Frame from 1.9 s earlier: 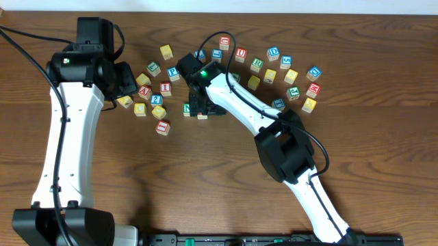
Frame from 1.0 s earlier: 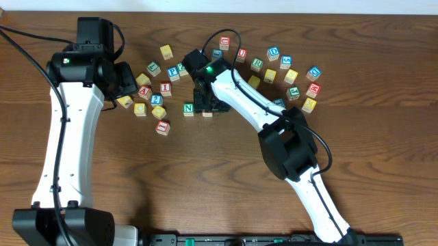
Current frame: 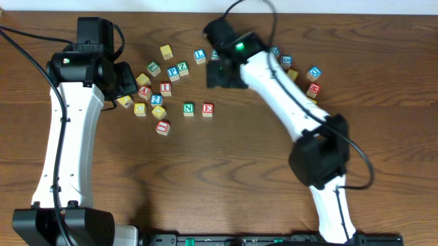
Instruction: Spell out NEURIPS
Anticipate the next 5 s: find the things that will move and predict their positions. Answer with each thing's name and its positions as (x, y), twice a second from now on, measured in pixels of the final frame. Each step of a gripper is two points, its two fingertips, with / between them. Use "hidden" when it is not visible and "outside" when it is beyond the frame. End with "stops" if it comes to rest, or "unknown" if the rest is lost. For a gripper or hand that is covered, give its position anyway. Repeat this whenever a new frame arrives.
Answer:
robot's right gripper: (213, 81)/(234, 82) (239, 67)/(262, 68) (245, 62)/(269, 64) (240, 45)/(263, 47) (230, 30)/(252, 29) (231, 44)/(250, 44) (234, 49)/(249, 50) (237, 51)/(247, 52) (239, 52)/(246, 52) (243, 44)/(249, 45) (256, 69)/(263, 69)

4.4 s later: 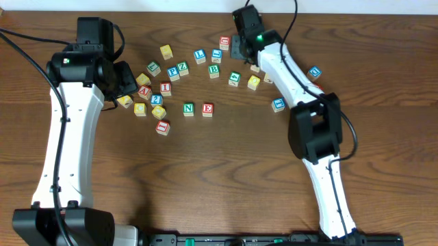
red U block: hidden hidden (246, 97) (233, 112) (227, 114) (224, 113) (222, 111) (222, 112) (222, 112) (222, 112) hidden
robot's right gripper: (241, 47)/(248, 48) (255, 60)/(263, 61) (241, 94)/(248, 94) (229, 110)/(236, 109) (222, 111)/(229, 111) (219, 109)/(226, 108) (217, 109)/(227, 109) (216, 112)/(230, 111) (215, 97)/(229, 95) (238, 103)/(246, 102) (235, 125)/(237, 125)

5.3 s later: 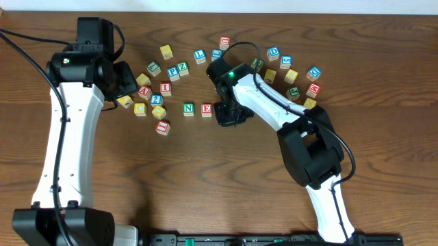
robot's left gripper: (108, 91)/(130, 84) (108, 90)/(130, 84) (108, 90)/(130, 83) (108, 91)/(130, 84) (113, 93)/(134, 86) (120, 92)/(142, 86) (143, 94)/(146, 94) (169, 104)/(171, 104) (175, 105)/(176, 105) (178, 104)/(180, 104) (181, 107)/(182, 107)
robot's right gripper: (230, 124)/(233, 123) (222, 123)/(225, 122) (223, 124)/(225, 124) (227, 93)/(231, 93) (245, 61)/(256, 61) (250, 52)/(266, 52) (247, 68)/(260, 68) (246, 76)/(259, 75) stops

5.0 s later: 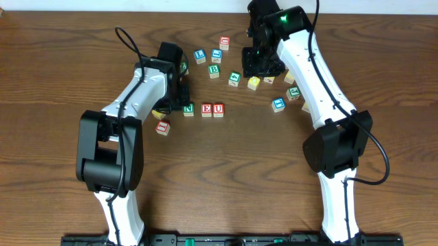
green N block: (188, 109) (190, 109) (196, 110) (198, 110) (199, 110) (201, 111) (201, 111) (201, 111) (201, 111) (196, 111) (191, 112)
robot's left gripper: (181, 107)/(182, 107) (186, 107)/(186, 107) (193, 109)/(194, 109) (194, 109)/(195, 109) (195, 108)/(196, 108) (192, 109)/(193, 109) (164, 85)/(165, 85) (139, 86)/(140, 86) stops
robot's right gripper: (245, 75)/(260, 75) (245, 75)/(260, 75) (245, 75)/(260, 75) (245, 75)/(260, 75) (245, 75)/(260, 75) (247, 75)/(260, 74) (247, 85)/(253, 85) (231, 105)/(232, 105) (228, 111)/(229, 111) (219, 112)/(220, 112) (217, 114)/(217, 114)

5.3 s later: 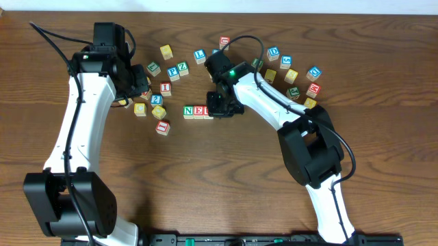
robot's left gripper: (138, 88)/(139, 87) (133, 84)/(137, 83) (114, 89)/(137, 85) (112, 99)/(141, 93) (111, 101)/(142, 94) (111, 101)/(142, 93) (113, 99)/(144, 90) (113, 94)/(144, 86) (113, 90)/(144, 82) (117, 88)/(147, 82) (118, 89)/(148, 84)
robot's right gripper: (218, 115)/(219, 115) (239, 86)/(242, 86) (252, 67)/(269, 66) (261, 56)/(288, 54) (282, 45)/(313, 45) (277, 45)/(309, 45) (274, 42)/(307, 41) (269, 42)/(301, 42) (267, 42)/(299, 41) (266, 41)/(298, 40) (264, 41)/(295, 39)

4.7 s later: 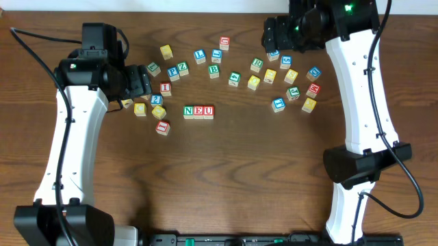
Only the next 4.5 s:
green R block: (257, 65) (257, 65) (257, 65) (257, 65) (257, 65) (256, 65) (256, 64) (257, 63) (258, 66) (258, 80)
robot's right gripper: (264, 42)/(296, 40) (262, 42)/(292, 40) (240, 40)/(264, 38) (245, 59)/(262, 60) (247, 57)/(264, 59) (247, 61)/(263, 63) (252, 62)/(261, 63) (255, 61)/(260, 61) (257, 56)/(264, 57) (237, 90)/(243, 89)

